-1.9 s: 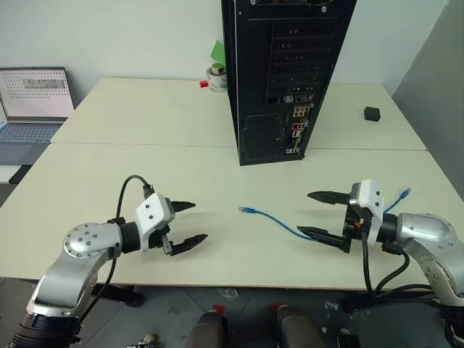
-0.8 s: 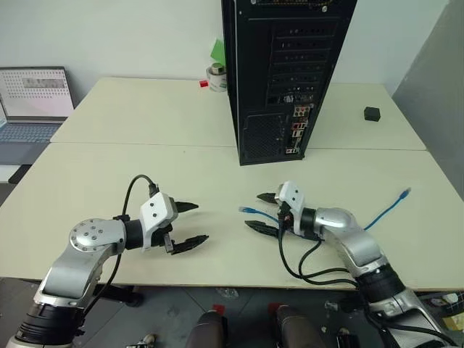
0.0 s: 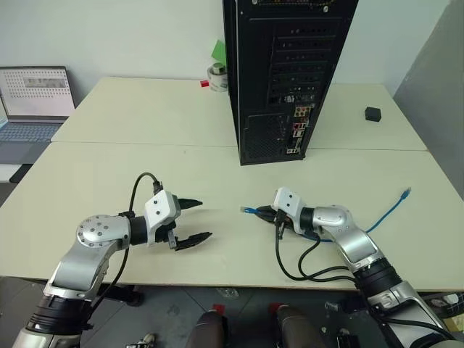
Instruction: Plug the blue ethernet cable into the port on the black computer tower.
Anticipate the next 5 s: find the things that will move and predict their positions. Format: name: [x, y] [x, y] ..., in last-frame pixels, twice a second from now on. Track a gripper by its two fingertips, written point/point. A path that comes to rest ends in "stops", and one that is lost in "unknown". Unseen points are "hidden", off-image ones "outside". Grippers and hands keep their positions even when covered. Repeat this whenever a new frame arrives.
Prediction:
blue ethernet cable: [327, 221] [315, 220] [314, 221] [313, 221] [316, 219] [320, 219] [320, 217] [320, 215] [331, 208] [347, 189] [351, 190]
left gripper: [203, 203]/[212, 233] [224, 199]/[230, 227] [229, 205]/[231, 221] [231, 211]/[231, 217] [237, 200]/[236, 207] [244, 197]/[241, 205] [244, 194]/[242, 202] [242, 193]/[241, 200] [235, 177]/[243, 197] [240, 144]/[258, 161] [241, 138]/[262, 153]
right gripper: [255, 209]/[254, 214] [240, 208]/[239, 213] [239, 209]/[238, 215] [239, 208]/[238, 219] [256, 192]/[251, 216] [254, 188]/[244, 209] [249, 191]/[242, 203] [246, 194]/[243, 200] [266, 174]/[265, 179] [301, 129]/[298, 134] [303, 128]/[300, 133]

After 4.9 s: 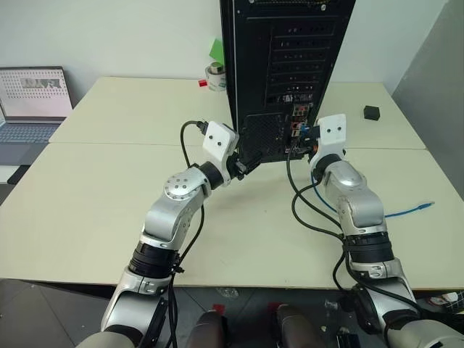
blue ethernet cable: [351, 190] [349, 190] [348, 189] [346, 189] [346, 189] [345, 189] [345, 188] [344, 188] stops
right gripper: [303, 128]/[300, 133] [301, 128]/[298, 133] [299, 128]/[296, 132] [298, 128]/[295, 132] [297, 127]/[294, 132] stops

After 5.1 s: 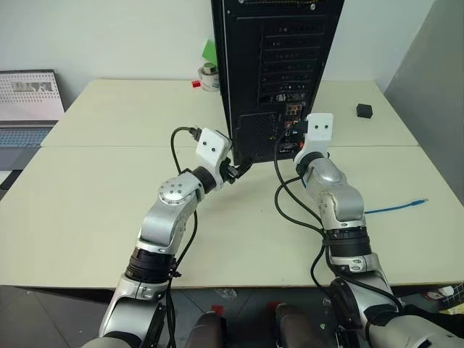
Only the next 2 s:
right gripper: [292, 125]/[289, 130] [289, 125]/[286, 129] [286, 124]/[283, 129] [290, 126]/[282, 131] [298, 126]/[278, 135]

